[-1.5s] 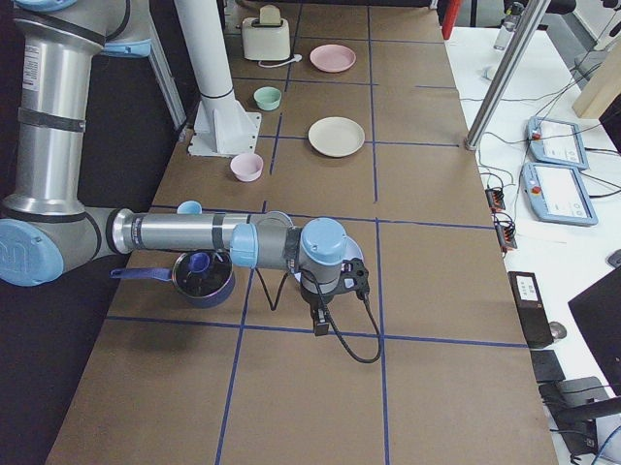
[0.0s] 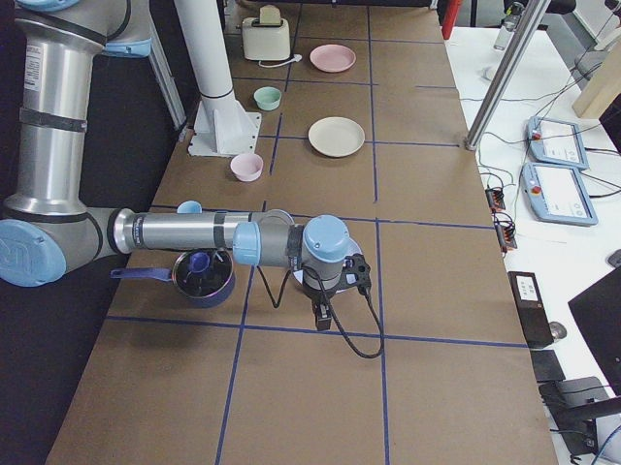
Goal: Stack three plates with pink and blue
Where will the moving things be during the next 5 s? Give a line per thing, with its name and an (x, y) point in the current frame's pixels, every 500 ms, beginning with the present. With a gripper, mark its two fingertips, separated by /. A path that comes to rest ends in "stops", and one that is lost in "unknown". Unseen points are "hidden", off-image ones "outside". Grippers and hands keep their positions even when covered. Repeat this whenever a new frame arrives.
pink plate: (333, 58) (333, 58) (333, 58) (336, 60) (342, 64) (347, 73) (340, 103) (334, 132) stops
robot's left gripper: (339, 11)/(336, 16) (338, 41)/(338, 47) (336, 52)/(336, 58) (334, 56)/(334, 57) (343, 58)/(343, 58) (345, 82)/(345, 83) (330, 111)/(330, 112) (326, 115)/(327, 116) (334, 96)/(337, 103) (348, 51)/(345, 58) (347, 9)/(343, 16)
robot's right gripper: (314, 290)/(320, 323) (313, 288)/(320, 321) (313, 287)/(320, 321) (313, 287)/(320, 321) (313, 287)/(320, 321) (313, 288)/(320, 321) (313, 288)/(319, 321) (313, 288)/(319, 321) (316, 284)/(324, 317) (318, 283)/(327, 315) (319, 280)/(327, 313)

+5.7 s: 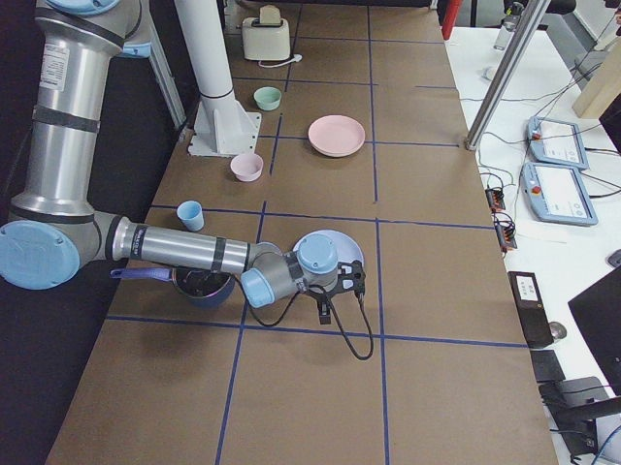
blue plate: (328, 262) (328, 262) (331, 252) (339, 222) (346, 193) (351, 160) (344, 145) (337, 129) (336, 128) (336, 130) (337, 133)
robot's right gripper: (324, 286)/(326, 316) (321, 280)/(321, 308) (320, 285)/(319, 302) (325, 287)/(324, 289) (334, 248)/(334, 250) (347, 187)/(347, 188) (331, 146)/(330, 147) (325, 141)/(325, 142) (328, 147)/(328, 148) (328, 148)/(327, 153) (343, 150)/(341, 168)

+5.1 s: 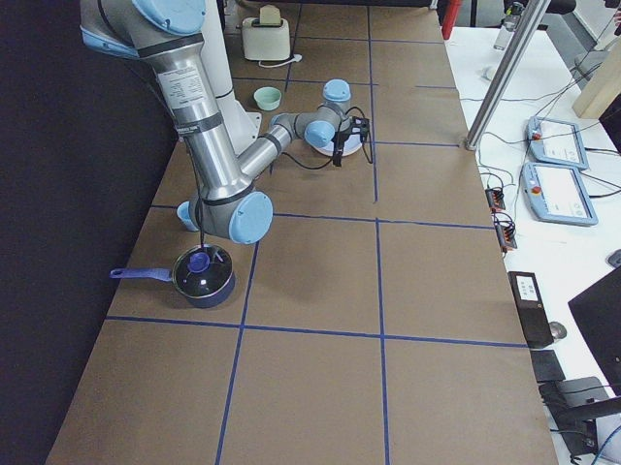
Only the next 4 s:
robot's right gripper: (351, 158)/(350, 177) (366, 216)/(374, 240) (343, 277)/(352, 309) (325, 295)/(331, 329) stops

